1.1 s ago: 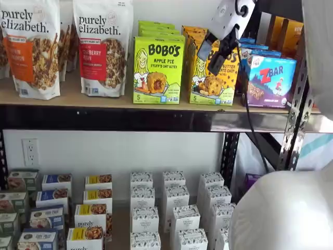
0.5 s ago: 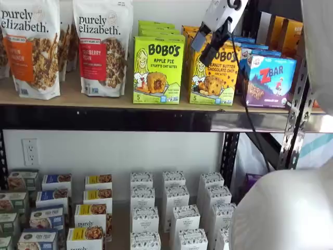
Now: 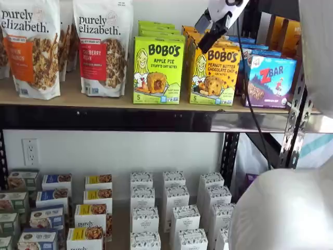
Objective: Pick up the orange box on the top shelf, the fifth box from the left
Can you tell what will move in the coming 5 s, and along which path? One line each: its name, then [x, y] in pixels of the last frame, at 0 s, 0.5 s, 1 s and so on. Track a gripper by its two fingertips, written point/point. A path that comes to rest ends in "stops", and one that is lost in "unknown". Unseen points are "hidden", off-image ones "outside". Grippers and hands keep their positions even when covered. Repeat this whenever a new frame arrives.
robot gripper: [201, 49]/[198, 30] [207, 48]/[205, 28] [212, 56]/[209, 33] [216, 64]/[211, 41] [219, 66]/[213, 45] [222, 70]/[214, 49] [223, 72]/[216, 52] [225, 72]/[219, 52] [227, 70]/[220, 52] [226, 70]/[221, 55] [225, 70]/[222, 60]

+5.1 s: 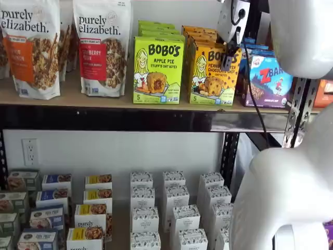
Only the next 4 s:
orange Bobo's peanut butter chocolate chip box: [215, 73] [215, 73] [215, 73] [215, 73] [216, 74] [217, 74] [219, 74] [224, 79] [228, 86]
robot gripper: [225, 70]/[222, 60] [225, 70]/[222, 61] [225, 70]/[222, 61] [224, 70]/[222, 61] [223, 70]/[222, 62] [225, 69]/[223, 61] [228, 68]/[226, 60] [234, 74]/[230, 64] [238, 81]/[235, 71]

